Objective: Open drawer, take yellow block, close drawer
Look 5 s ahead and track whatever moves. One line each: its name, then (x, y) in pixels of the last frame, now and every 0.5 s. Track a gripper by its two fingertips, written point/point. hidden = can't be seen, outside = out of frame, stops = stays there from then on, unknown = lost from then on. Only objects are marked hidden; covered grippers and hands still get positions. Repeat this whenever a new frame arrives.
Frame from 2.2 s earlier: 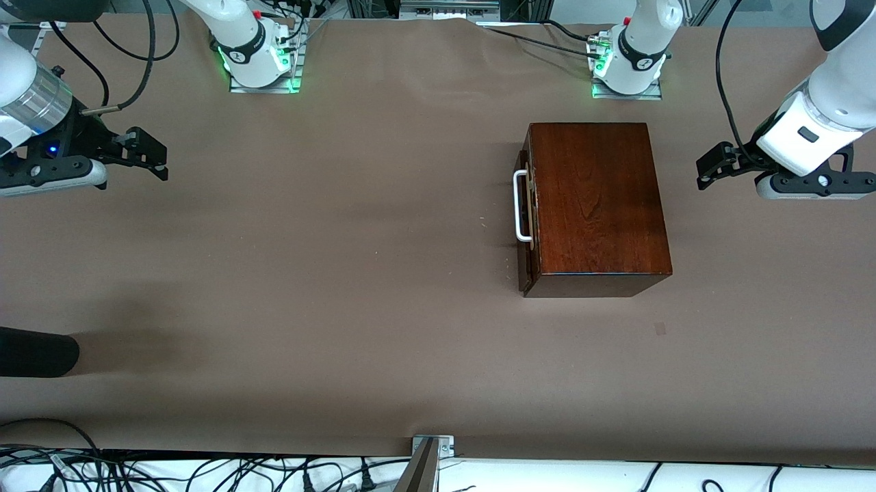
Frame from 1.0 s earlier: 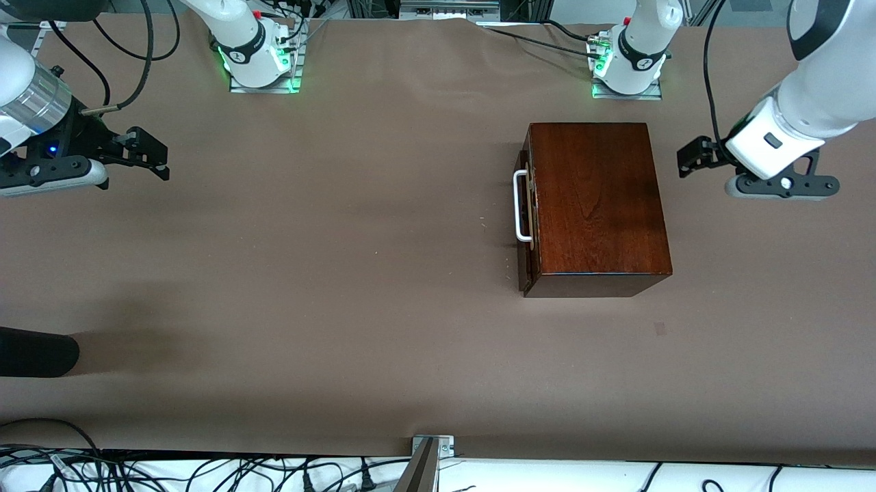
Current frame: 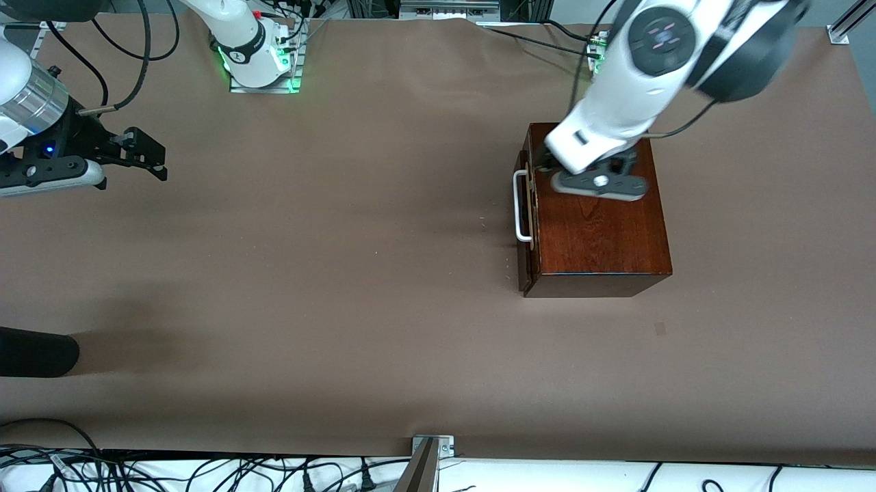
wooden drawer with white handle: (583, 209) (583, 209) (583, 209) (583, 209) (581, 209) (573, 209) (560, 209) (542, 209) (531, 209) stops
yellow block: hidden hidden hidden hidden hidden hidden (527, 189) (507, 189) (497, 190) stops
robot's left gripper: (548, 171)/(596, 178) (494, 191)/(537, 194) (489, 183)/(529, 183) (482, 187)/(520, 186) (482, 191)/(519, 191) (472, 198)/(509, 197) (453, 199)/(490, 198) (435, 199)/(472, 197) (423, 200)/(461, 200) (442, 196)/(484, 193) (534, 212)/(584, 213)

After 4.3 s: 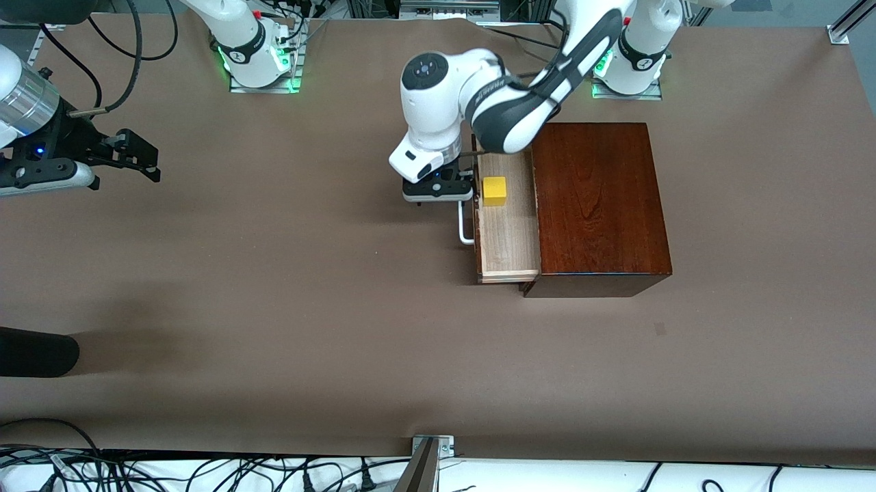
yellow block: (494, 190) (494, 190) (494, 190) (494, 190) (494, 190) (494, 190) (494, 190) (494, 190) (495, 193) (495, 198) (421, 223)
robot's left gripper: (424, 198)/(464, 197) (487, 204)/(533, 203) (583, 213)/(634, 216) (709, 209)/(763, 217) (726, 185)/(781, 191) (721, 184)/(776, 190) stops
robot's right gripper: (100, 185)/(155, 178) (100, 185)/(156, 178) (133, 194)/(186, 184) (244, 188)/(289, 165) (402, 171)/(428, 136) (483, 191)/(491, 156) (491, 209)/(490, 174) (490, 213)/(488, 179) (491, 214)/(489, 183) (491, 215)/(490, 195) (457, 205)/(465, 182)

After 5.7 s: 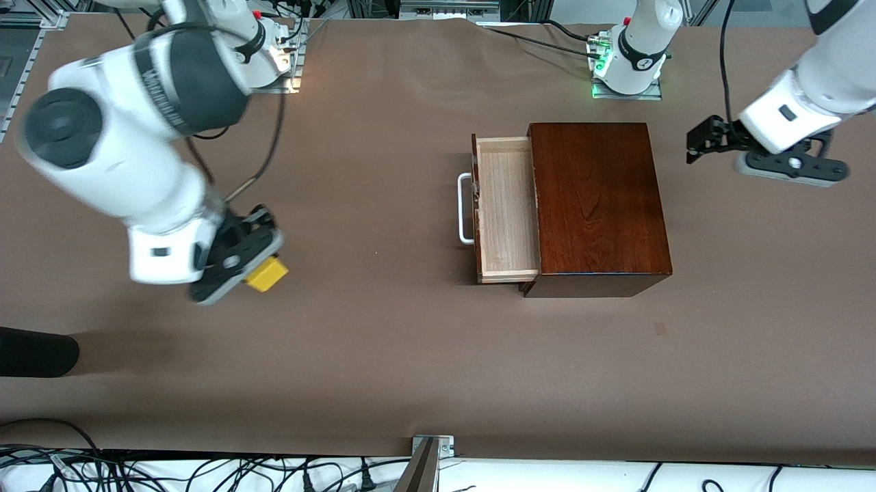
wooden drawer with white handle: (528, 209) (528, 209) (528, 209) (528, 209) (528, 209) (539, 209) (557, 209) (575, 209) (583, 209) stops
yellow block: (266, 272) (244, 270) (222, 268) (239, 255) (252, 244) stops
robot's left gripper: (692, 155)/(745, 164) (608, 124)/(647, 155) (494, 124)/(515, 165) (446, 161)/(444, 201) (446, 178)/(440, 215) (476, 179)/(472, 216) (501, 181)/(498, 219) (514, 189)/(512, 227) (535, 186)/(538, 231) (666, 216)/(693, 264) (689, 192)/(749, 211)
robot's right gripper: (246, 276)/(271, 255) (166, 272)/(193, 257) (191, 267)/(217, 258) (230, 256)/(252, 250) (241, 242)/(262, 238) (242, 241)/(262, 238) (215, 247)/(253, 241) (149, 216)/(197, 207) (96, 173)/(153, 164) (86, 173)/(145, 164) (96, 199)/(154, 190)

